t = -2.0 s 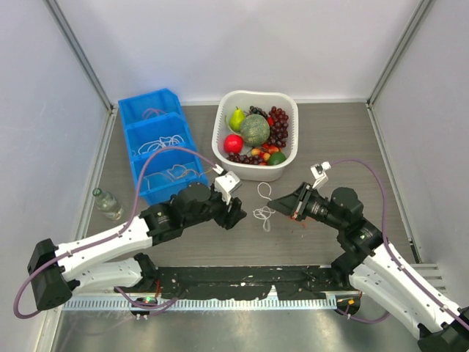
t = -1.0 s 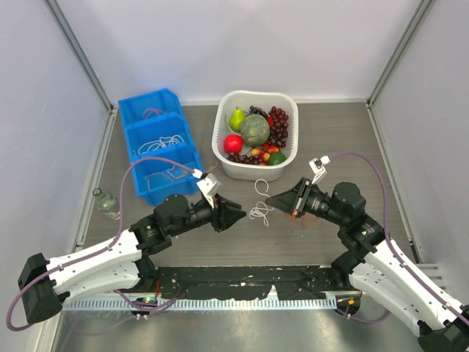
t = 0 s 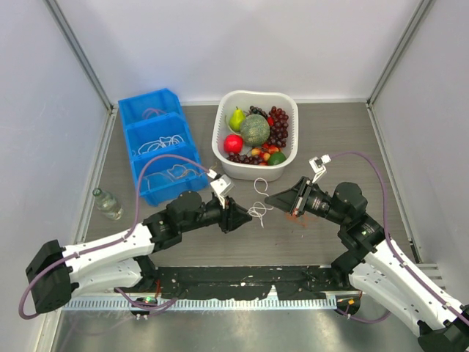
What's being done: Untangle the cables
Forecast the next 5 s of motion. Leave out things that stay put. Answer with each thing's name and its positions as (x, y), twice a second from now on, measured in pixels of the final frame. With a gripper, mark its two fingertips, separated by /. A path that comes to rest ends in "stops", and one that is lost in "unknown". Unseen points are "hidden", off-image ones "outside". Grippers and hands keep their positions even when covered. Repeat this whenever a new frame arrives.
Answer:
white cable: (259, 203) (259, 199) (264, 192) (266, 192) (266, 196) (271, 200) (279, 205) (281, 208) (279, 208) (277, 206) (245, 178)
robot's left gripper: (249, 212)/(252, 216) (252, 213)/(253, 213) (209, 192)/(209, 192) (154, 185)/(154, 185) (131, 186)/(132, 186) (191, 197)/(209, 205) (244, 199)/(257, 213) (264, 202)/(272, 218) (264, 207)/(270, 226) (272, 208)/(274, 212) (235, 157)/(235, 157)
robot's right gripper: (266, 199)/(266, 199) (266, 197)/(266, 197) (307, 185)/(308, 185) (355, 191)/(356, 191) (361, 194)/(361, 194) (313, 183)/(314, 184) (289, 181)/(290, 181) (288, 181)/(288, 181) (287, 180)/(288, 180) (287, 180)/(287, 180) (285, 188)/(299, 188)

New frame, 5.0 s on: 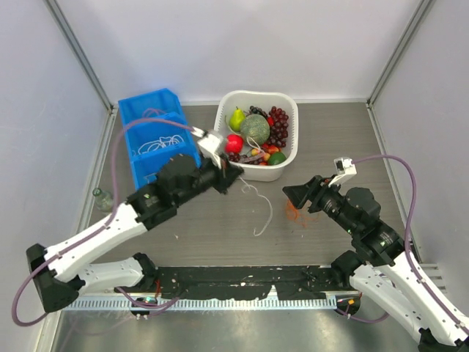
white cable: (255, 187) (160, 93) (161, 106) (165, 123) (142, 86) (151, 102) (154, 129) (162, 141) stops
orange cable: (295, 210) (295, 210) (295, 210) (295, 210) (295, 210) (295, 210) (295, 210) (295, 210) (295, 210) (293, 211) (250, 228)
orange cable: (298, 212) (298, 212) (298, 212) (298, 212) (298, 212) (298, 212) (298, 212) (298, 212) (298, 212) (294, 213) (251, 229)
robot's left gripper: (242, 168)/(242, 168) (168, 72)/(168, 72) (144, 76)/(144, 76) (153, 98)/(153, 98) (133, 51)/(133, 51) (141, 73)/(141, 73) (147, 116)/(147, 116) (164, 143)/(164, 143) (159, 149)/(163, 126) (216, 160)/(231, 153) (213, 203)/(229, 207)
robot's right gripper: (284, 188)/(298, 187) (286, 190)/(300, 189) (289, 189)/(304, 189) (288, 189)/(303, 188) (287, 188)/(303, 188) (286, 188)/(302, 187) (282, 187)/(297, 187) (282, 189)/(296, 189) (286, 188)/(300, 190) (289, 211)/(301, 215) (244, 226)/(256, 223)

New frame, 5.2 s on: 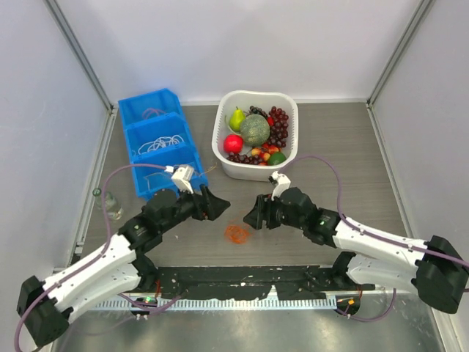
orange cable: (236, 234) (236, 234) (234, 234) (234, 228) (230, 200) (207, 175) (157, 184) (136, 180) (125, 174) (183, 161) (201, 166)
orange cable: (237, 234) (237, 234) (235, 235) (234, 231) (239, 210) (273, 188) (303, 188) (336, 185) (361, 181) (292, 204) (293, 204)
robot's left gripper: (214, 200)/(229, 203) (222, 222)/(236, 222) (236, 216)/(243, 216) (238, 212)/(238, 212) (223, 178)/(223, 178) (164, 152)/(164, 152) (115, 154)/(115, 154) (69, 162)/(69, 162) (99, 145)/(100, 145) (174, 138)/(175, 138) (193, 140)/(193, 140)
robot's right gripper: (245, 218)/(259, 215) (251, 229)/(262, 226) (248, 232)/(255, 228) (244, 230)/(254, 225) (256, 214)/(256, 214) (307, 196)/(308, 196) (352, 191)/(352, 191) (392, 197)/(393, 197) (347, 190)/(347, 190) (296, 193)/(320, 196) (223, 208)/(236, 199)

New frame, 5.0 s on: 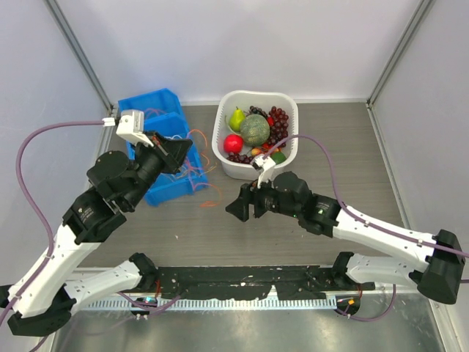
orange cable: (200, 167) (208, 160) (212, 161) (213, 160) (212, 157) (208, 151) (174, 93) (151, 60) (151, 66) (148, 59) (150, 85)
robot's left gripper: (191, 140)/(191, 140) (200, 138)/(200, 138) (205, 136)/(205, 136) (208, 136)/(208, 136) (190, 124)/(190, 124) (187, 106)/(187, 106) (158, 63)/(158, 63) (135, 26)/(135, 26) (124, 18)/(125, 18) (125, 24)/(125, 24) (131, 39)/(131, 39)
robot's right gripper: (227, 208)/(241, 198) (219, 192)/(231, 186) (225, 180)/(235, 180) (224, 182)/(227, 182) (232, 197)/(232, 197) (228, 207)/(237, 203) (268, 193)/(284, 189) (280, 196)/(297, 193) (281, 196)/(298, 194) (284, 192)/(302, 190) (284, 191)/(302, 190)

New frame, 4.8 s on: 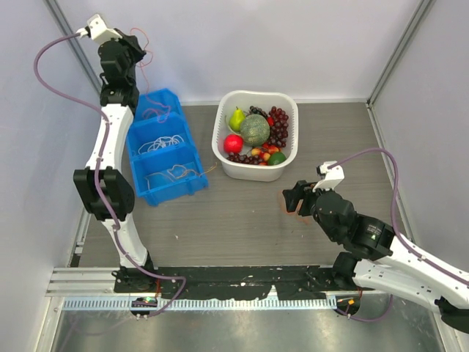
orange cable: (150, 81) (150, 94) (150, 105) (150, 112) stops
orange cable: (293, 204) (293, 204) (293, 204) (293, 204) (293, 204) (290, 203) (273, 194) (265, 188) (257, 184) (252, 178) (234, 166)
robot's left gripper: (133, 37)/(133, 37) (121, 38)/(121, 38) (136, 86)/(136, 86) (132, 103)/(139, 91) (179, 133)/(189, 120) (238, 187)/(250, 188) (256, 197)/(265, 206) (236, 173)/(248, 187) (239, 185)/(255, 197) (236, 186)/(236, 186) (214, 180)/(214, 180)
robot's right gripper: (284, 191)/(302, 189) (282, 192)/(301, 190) (281, 192)/(299, 190) (284, 192)/(303, 192) (308, 193)/(324, 201) (293, 212)/(301, 216) (279, 198)/(279, 198) (266, 182)/(267, 182) (264, 175)/(264, 175) (278, 164)/(279, 164) (291, 170)/(291, 170)

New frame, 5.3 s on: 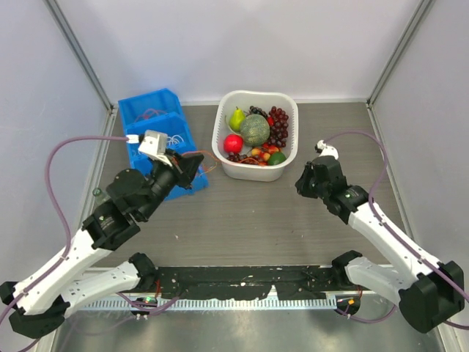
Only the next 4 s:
orange cable: (224, 159) (203, 174) (160, 100) (152, 92) (150, 98) (149, 105) (152, 108) stops
robot's left gripper: (202, 154)/(202, 155) (184, 120)/(184, 120) (146, 70)/(147, 70) (130, 60)/(130, 60) (119, 56)/(119, 56) (127, 79)/(127, 79) (131, 105)/(138, 99) (128, 108)/(145, 93) (149, 98)/(166, 82)
robot's right gripper: (297, 184)/(299, 184) (298, 189)/(302, 190) (297, 190)/(302, 191) (295, 193)/(300, 194) (291, 190)/(296, 191) (291, 190)/(295, 191) (291, 189)/(295, 190) (291, 188)/(295, 189) (294, 185)/(301, 186)

